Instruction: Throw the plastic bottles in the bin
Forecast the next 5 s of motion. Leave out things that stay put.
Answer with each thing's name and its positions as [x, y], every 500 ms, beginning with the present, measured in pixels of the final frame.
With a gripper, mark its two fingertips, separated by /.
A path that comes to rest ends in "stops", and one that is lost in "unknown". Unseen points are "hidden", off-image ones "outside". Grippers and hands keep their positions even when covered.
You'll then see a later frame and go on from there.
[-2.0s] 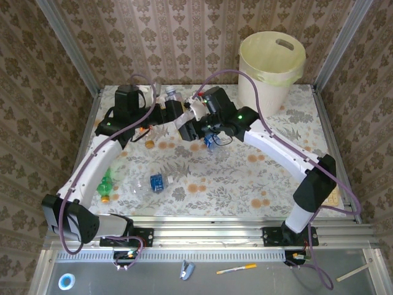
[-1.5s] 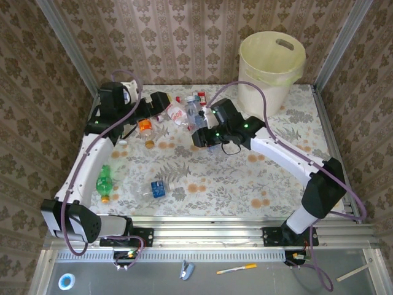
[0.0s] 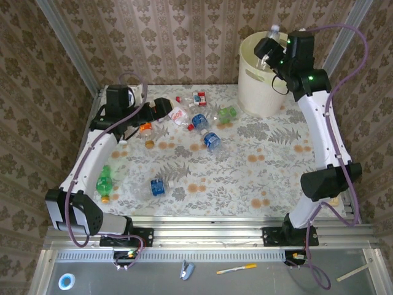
clear bottle with blue label: [152, 188] [152, 186] [152, 188] [152, 189] [152, 188] [152, 187] [151, 189] [152, 194] [152, 184] [153, 176] [153, 172]
robot's left gripper: [156, 113]/[171, 106] [154, 137]/[171, 130] [145, 162]/[167, 162] [150, 175]/[171, 182] [145, 179]/[166, 187] [148, 181]/[163, 187] [146, 183]/[163, 189] [147, 189]/[163, 193] [147, 178]/[162, 180] [144, 159]/[163, 160] [144, 162]/[163, 165]
robot's right gripper: [262, 46]/[281, 63] [261, 64]/[281, 78] [249, 86]/[269, 98] [247, 90]/[266, 100] [246, 93]/[265, 103] [245, 94]/[264, 103] [245, 94]/[264, 103] [245, 93]/[264, 102] [245, 93]/[264, 102] [242, 94]/[261, 102] [238, 95]/[257, 104]

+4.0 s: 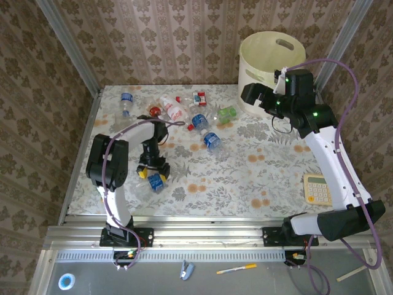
clear bottle with blue label: [152, 184] [153, 176] [153, 172] [151, 176] [157, 147] [181, 125] [195, 121] [201, 121] [205, 121] [221, 127] [257, 132]
robot's left gripper: [147, 178]/[162, 180] [144, 159]/[163, 160] [144, 162]/[163, 165] [151, 170]/[163, 172] [157, 142]/[169, 142] [179, 112]/[189, 106] [197, 112]/[205, 106] [200, 113]/[209, 107] [197, 113]/[210, 102] [165, 88]/[182, 80] [155, 101]/[175, 96]
robot's right gripper: [245, 93]/[264, 102] [242, 94]/[262, 102] [238, 95]/[257, 104] [236, 96]/[256, 104] [226, 107]/[245, 114] [196, 128]/[213, 129] [191, 131]/[208, 129] [193, 129]/[205, 128] [196, 127]/[204, 126] [210, 134]/[218, 136] [248, 145]/[256, 151]

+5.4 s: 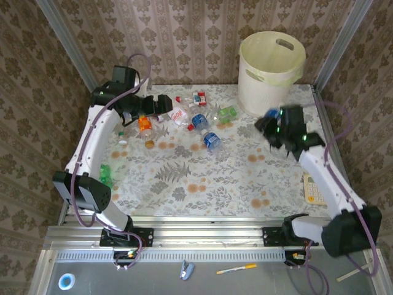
clear bottle with blue label: [268, 122] [272, 73] hidden hidden hidden hidden hidden hidden hidden hidden hidden
green bottle with yellow cap: [104, 181] [104, 181] [104, 181] [104, 181] [104, 181] [104, 181] [104, 180] [104, 180] [111, 173] [129, 154] [146, 135]
robot's left gripper: [150, 112]/[170, 108] [149, 138]/[169, 133] [150, 147]/[170, 142] [127, 152]/[148, 143] [101, 163]/[122, 152] [88, 175]/[109, 166] [91, 175]/[110, 168] [97, 175]/[110, 170] [101, 171]/[113, 166] [111, 145]/[123, 141] [137, 122]/[149, 118]
robot's right gripper: [258, 125]/[265, 133] [271, 37]/[285, 56] [270, 67]/[285, 84] [262, 88]/[278, 103] [260, 92]/[275, 106] [258, 92]/[273, 106] [258, 92]/[273, 106] [258, 92]/[273, 106] [258, 92]/[272, 106] [256, 93]/[271, 107] [252, 97]/[266, 110]

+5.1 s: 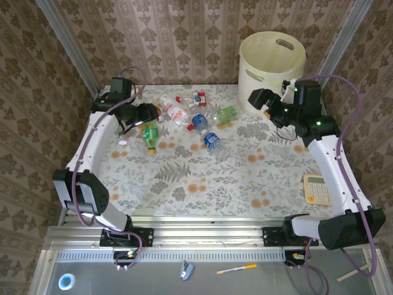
green bottle with yellow cap: [149, 131] [169, 129] [188, 126] [200, 125] [201, 125] [201, 124] [218, 123] [250, 134] [268, 136] [277, 111] [283, 83]
robot's left gripper: [144, 120]/[155, 116] [175, 113]/[185, 109] [191, 111]/[200, 107] [199, 112]/[208, 107] [200, 112]/[208, 108] [195, 114]/[208, 106] [155, 98]/[170, 87] [148, 104]/[166, 94] [150, 107]/[168, 98] [150, 111]/[169, 103] [151, 129]/[169, 121]
robot's right gripper: [250, 98]/[264, 111] [215, 112]/[230, 120] [193, 124]/[208, 128] [191, 126]/[203, 129] [193, 127]/[202, 129] [194, 126]/[203, 129] [209, 124]/[218, 128] [245, 131]/[253, 139] [260, 149]/[266, 159] [283, 45]/[288, 60] [277, 58]/[286, 79]

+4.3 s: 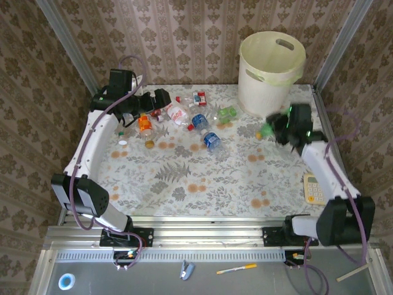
green bottle with yellow cap: [274, 122] [280, 94] [286, 66] stops
clear bottle with blue label: [214, 144] [214, 144] [214, 144] [214, 144] [214, 144] [215, 145] [215, 145] [216, 146] [217, 149] [220, 151] [240, 140]
robot's left gripper: [150, 109]/[168, 101] [151, 124]/[169, 115] [154, 134]/[172, 126] [162, 137]/[181, 131] [171, 133]/[189, 129] [172, 116]/[190, 121] [167, 114]/[185, 128] [169, 116]/[186, 131] [169, 114]/[186, 130] [173, 113]/[189, 127] [177, 109]/[194, 124]
robot's right gripper: [269, 120]/[274, 131] [280, 44]/[288, 66] [280, 56]/[289, 77] [269, 76]/[280, 94] [233, 111]/[251, 120] [212, 131]/[232, 131] [207, 143]/[225, 137] [209, 147]/[225, 140] [212, 153]/[223, 147] [217, 157]/[226, 154] [225, 143]/[235, 146]

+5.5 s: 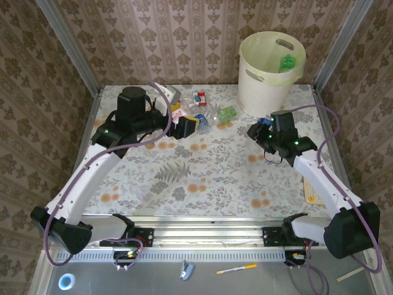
green bottle with yellow cap: [285, 68] [285, 68] [285, 68] [285, 68] hidden hidden [274, 66] stops
clear bottle with blue label: [260, 130] [274, 102] [272, 120] [273, 89] [267, 76] [262, 72] stops
robot's left gripper: [180, 106]/[197, 121] [181, 107]/[198, 121] [178, 105]/[195, 118] [175, 106]/[192, 117] [161, 120]/[179, 125] [143, 126]/[162, 124] [133, 133]/[153, 128] [133, 129]/[152, 124] [133, 126]/[152, 123] [135, 127]/[153, 126] [136, 131]/[154, 129]
robot's right gripper: [250, 132]/[259, 139] [263, 102]/[270, 111] [264, 117]/[270, 126] [265, 113]/[270, 122] [272, 16]/[281, 38] [265, 42]/[277, 62] [256, 69]/[270, 84] [246, 94]/[261, 102] [230, 110]/[246, 113] [223, 116]/[238, 116] [218, 119]/[234, 119]

